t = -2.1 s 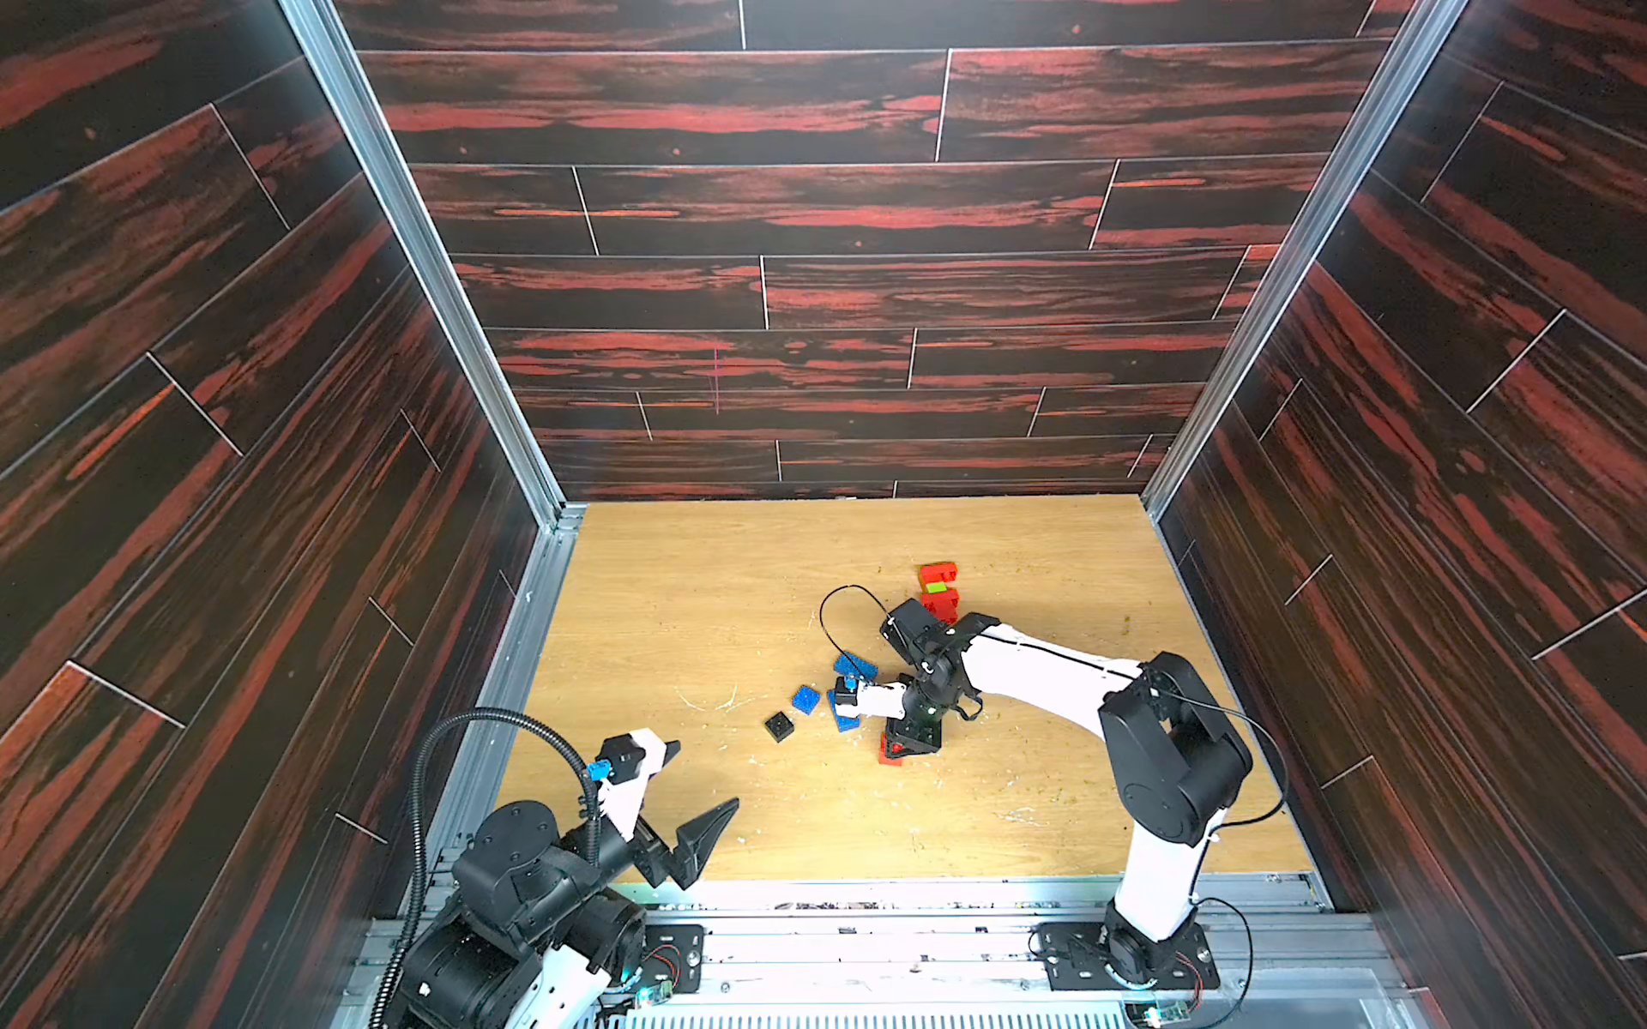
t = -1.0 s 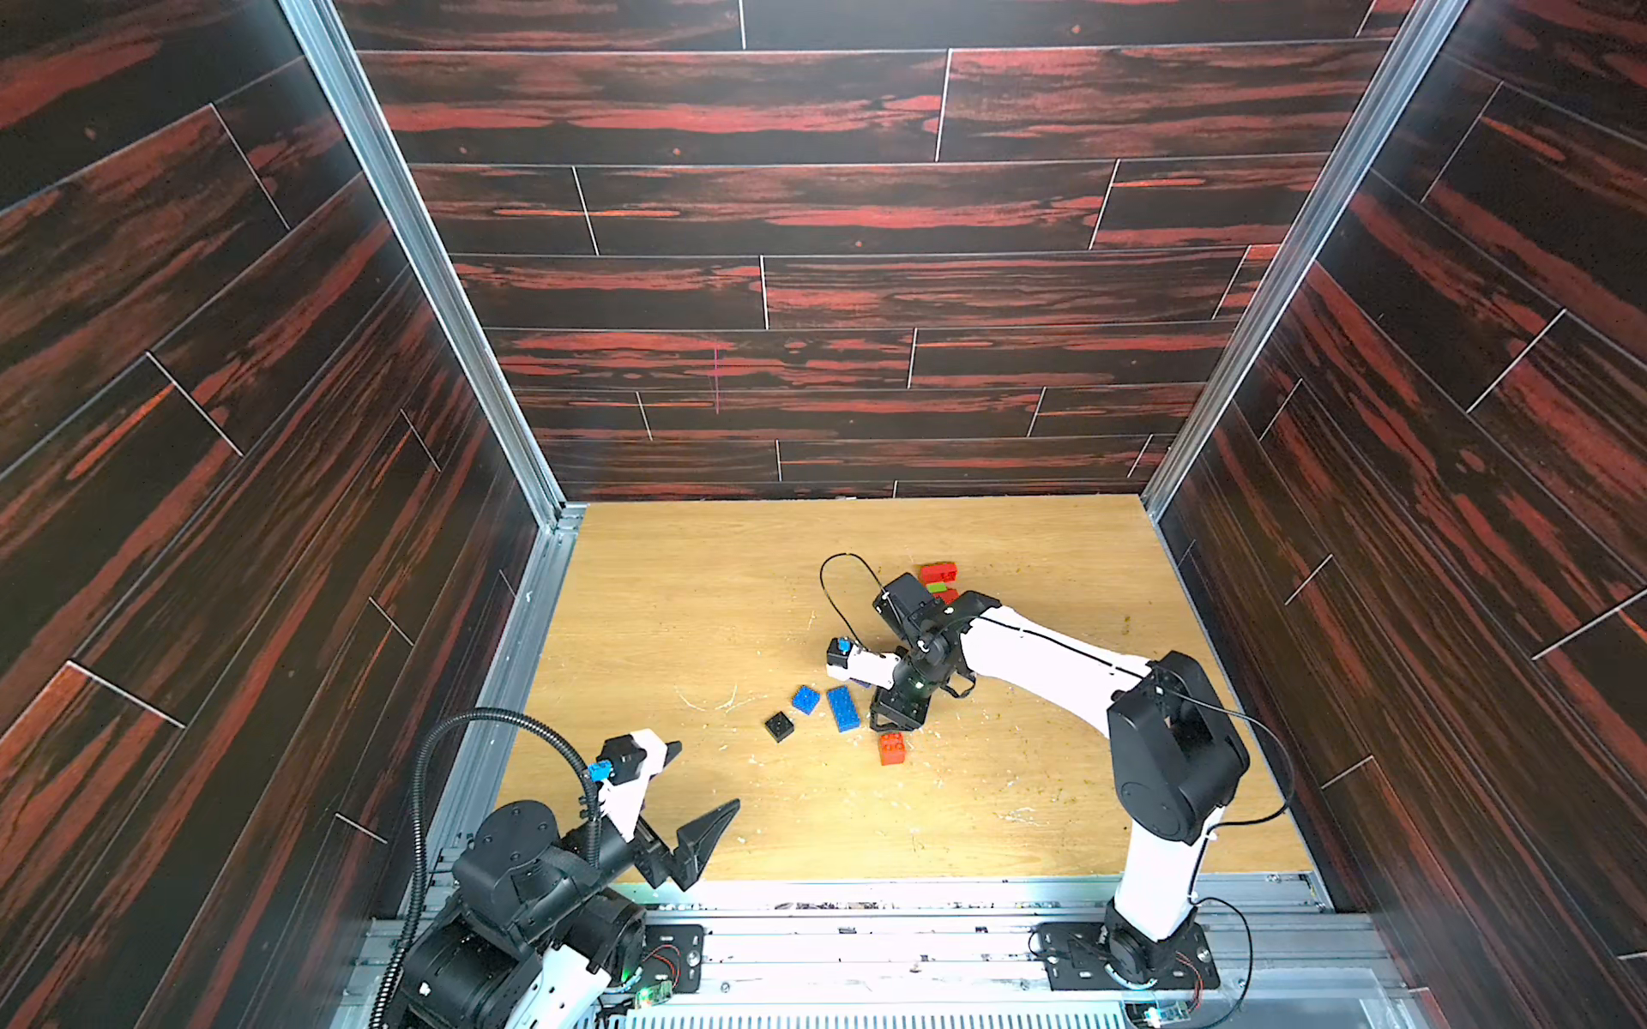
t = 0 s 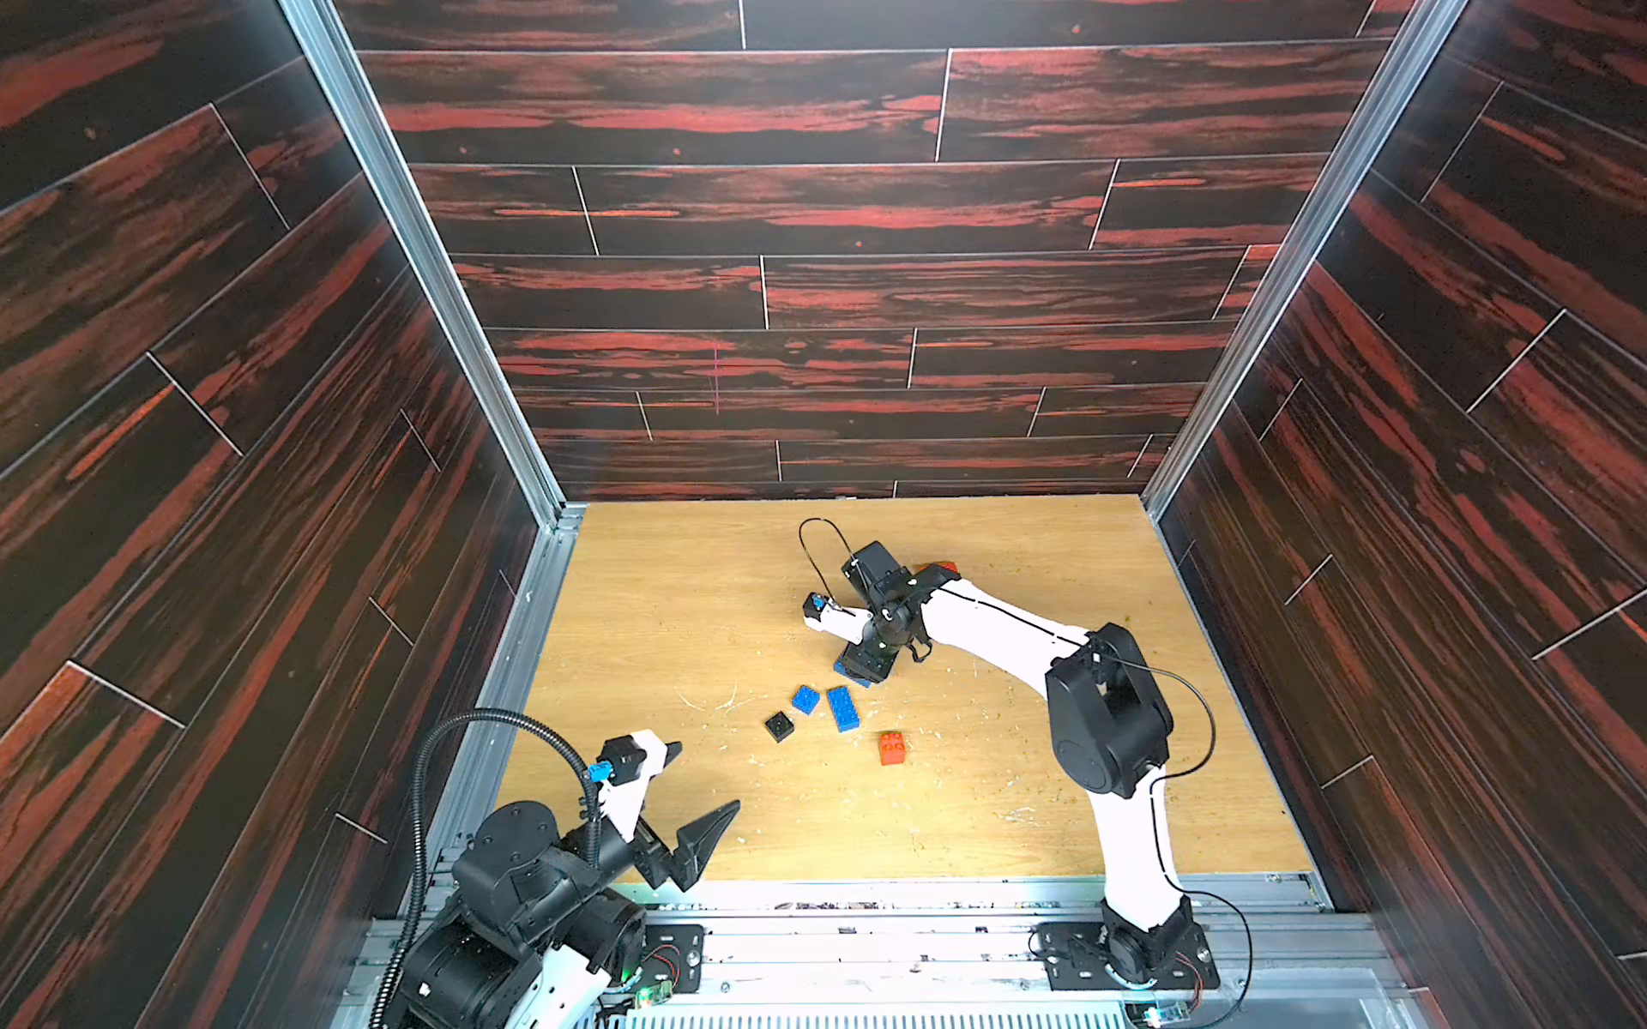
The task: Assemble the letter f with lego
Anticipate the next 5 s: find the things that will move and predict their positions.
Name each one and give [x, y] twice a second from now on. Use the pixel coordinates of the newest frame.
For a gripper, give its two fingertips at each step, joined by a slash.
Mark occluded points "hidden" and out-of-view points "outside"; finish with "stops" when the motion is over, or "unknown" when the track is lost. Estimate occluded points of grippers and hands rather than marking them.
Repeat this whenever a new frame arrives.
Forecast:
long blue lego brick: [854, 669] [854, 669] [857, 669] [871, 683] [884, 700] [893, 730] [901, 757] stops
robot's right gripper: [850, 672]/[862, 648] [854, 678]/[865, 655] [851, 679]/[861, 659] [855, 678]/[861, 664] [883, 700]/[889, 684] [889, 714]/[895, 697] [898, 766]/[899, 748] stops

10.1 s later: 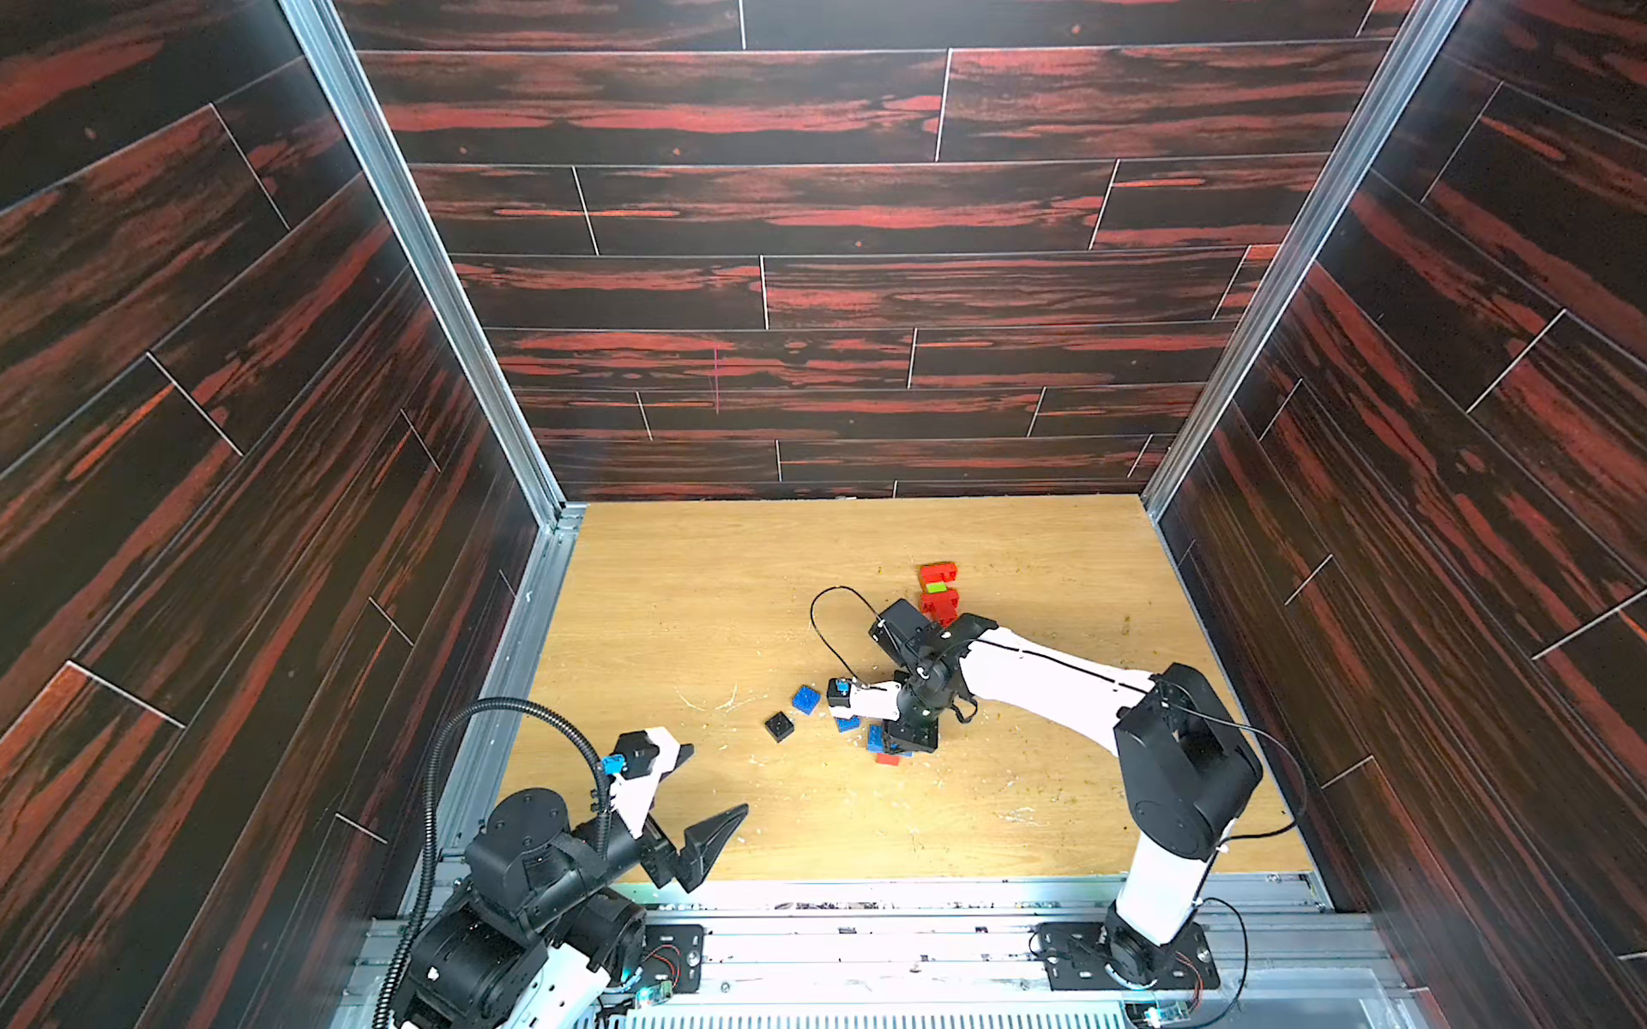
robot's right gripper: [887, 752]/[889, 734] [884, 772]/[890, 714] [859, 716]/[881, 660] [851, 692]/[888, 638] [842, 677]/[886, 632] [819, 672]/[865, 645] [794, 689]/[828, 666] [787, 697]/[813, 674] stops

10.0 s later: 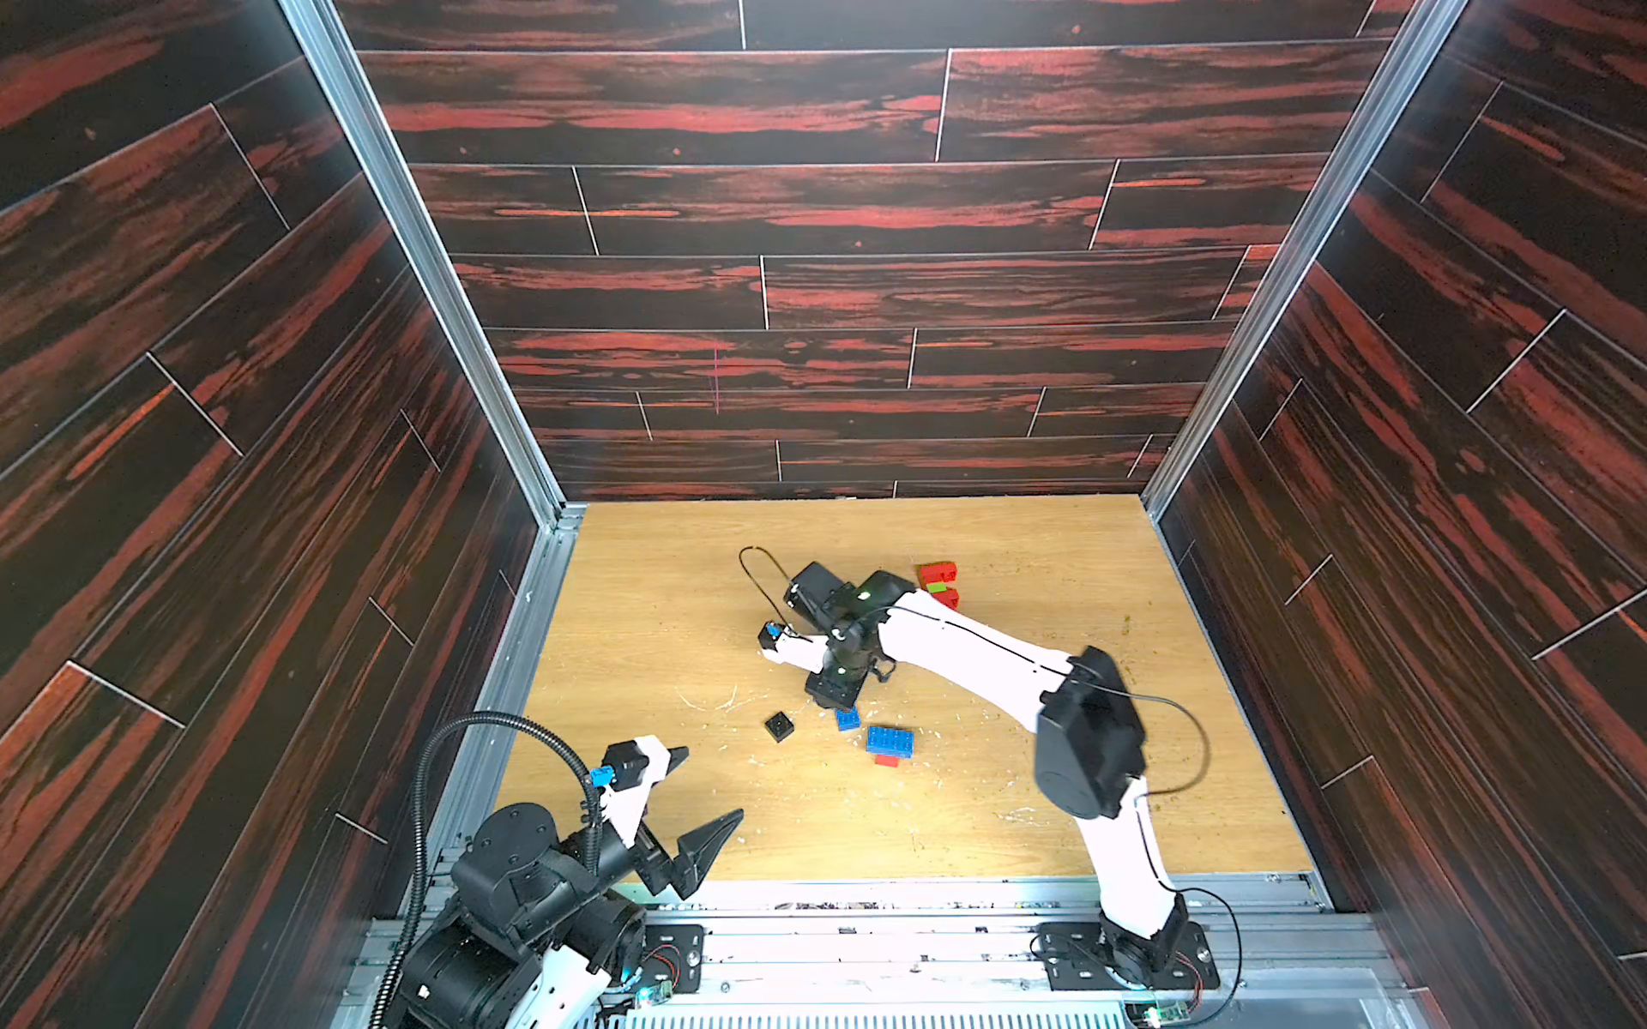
robot's right gripper: [823, 704]/[830, 687] [872, 738]/[875, 718] [899, 775]/[900, 755] [899, 757]/[901, 738] [894, 745]/[896, 725] stops

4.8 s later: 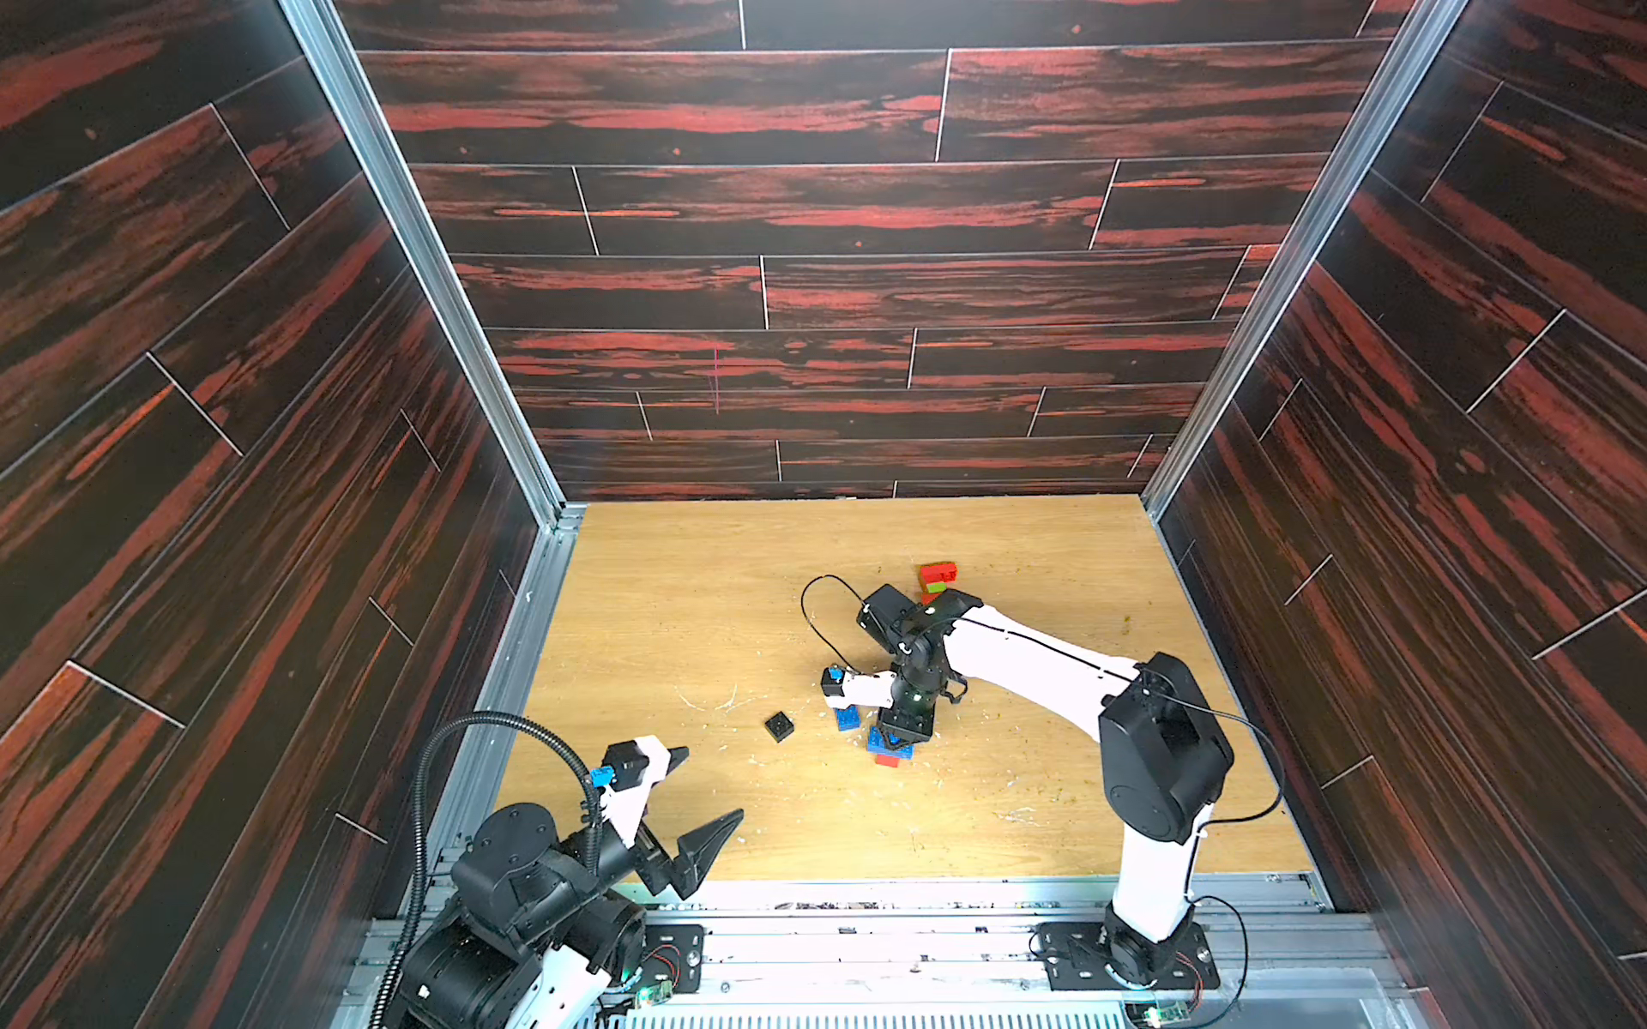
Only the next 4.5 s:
robot's right gripper: [889, 748]/[892, 730] [888, 748]/[892, 732] [888, 751]/[893, 735] [887, 752]/[893, 736] [887, 752]/[894, 734] [885, 748]/[892, 730] [894, 758]/[903, 735] [883, 737]/[896, 705] [836, 696]/[859, 668] [781, 702]/[806, 675]

